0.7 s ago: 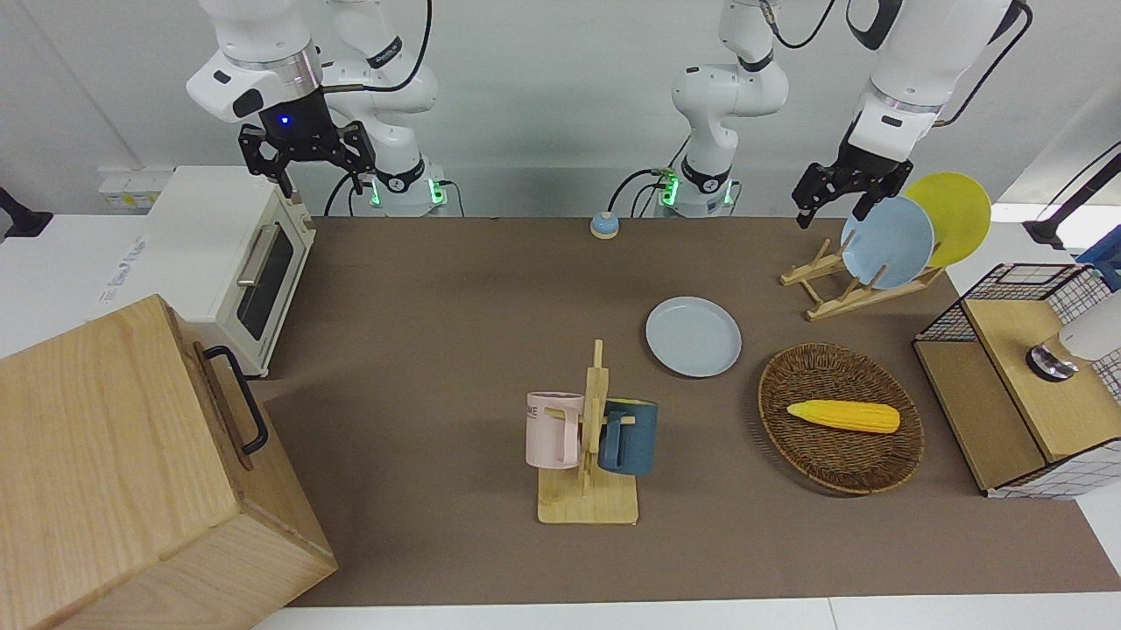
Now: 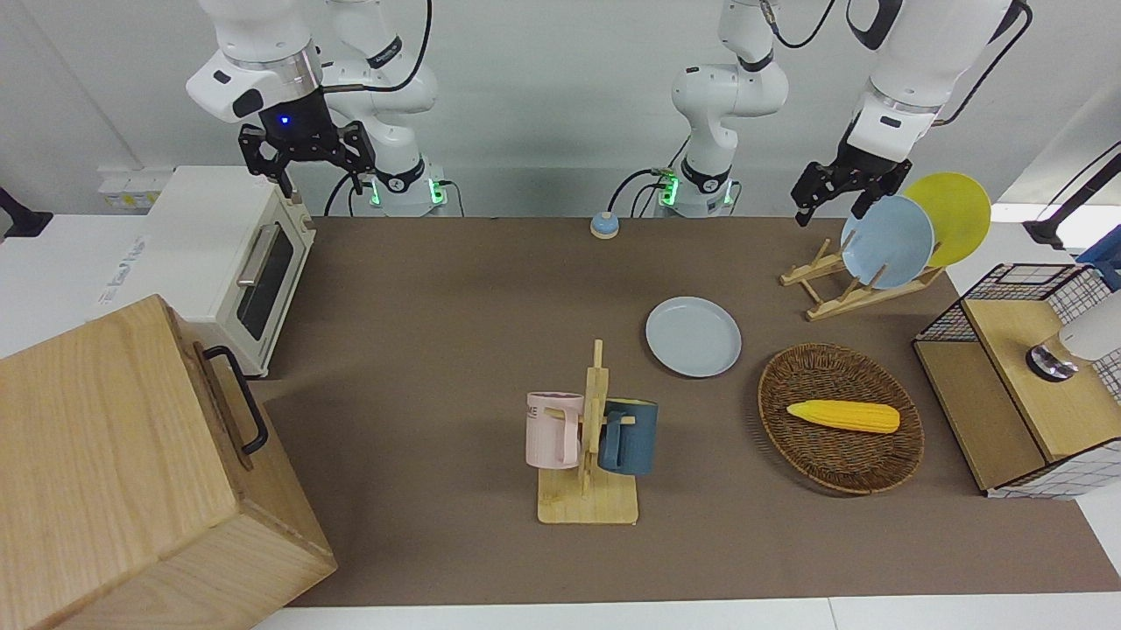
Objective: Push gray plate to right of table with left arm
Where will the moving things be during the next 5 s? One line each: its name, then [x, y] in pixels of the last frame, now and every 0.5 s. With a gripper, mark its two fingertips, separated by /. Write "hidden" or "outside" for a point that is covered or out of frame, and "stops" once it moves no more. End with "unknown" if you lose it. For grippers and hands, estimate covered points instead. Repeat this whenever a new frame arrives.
gray plate: [694, 336] [694, 336] [694, 336] [694, 336] [694, 336] [694, 336] [694, 336] [694, 336] [693, 336] [676, 333] [630, 325]
robot's left gripper: [803, 221]/[854, 214] [802, 222]/[853, 214] [792, 232]/[842, 224] [776, 260]/[822, 252] [756, 289]/[799, 280] [731, 310]/[769, 301] [712, 325]/[746, 316] [718, 326]/[729, 323] [722, 325]/[727, 324] [713, 326]/[718, 325] [677, 321]/[682, 319]

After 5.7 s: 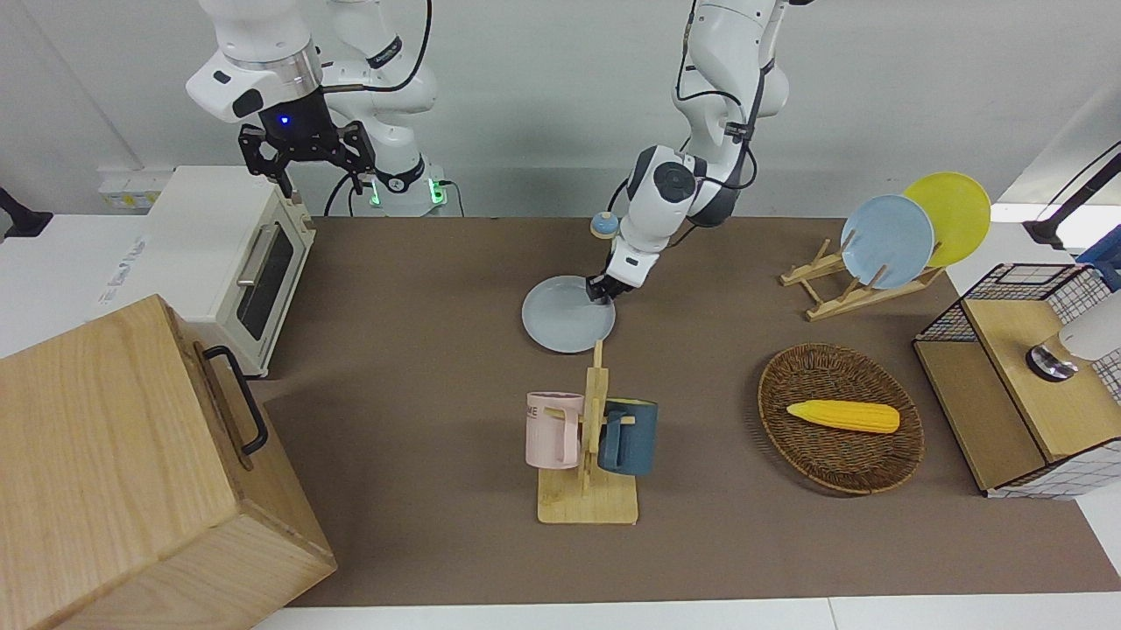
gray plate: [567, 313] [542, 305] [528, 308] [505, 311] [493, 309] [481, 306] stops
robot's left gripper: [602, 302]/[606, 301] [576, 292]/[581, 291] [563, 298]/[566, 297] [541, 302]/[545, 301] [522, 298]/[525, 298] [507, 290]/[528, 286] [556, 284]/[594, 276] [670, 279]/[712, 270] [748, 275]/[789, 262] [807, 235]/[849, 222] [805, 225]/[855, 213]

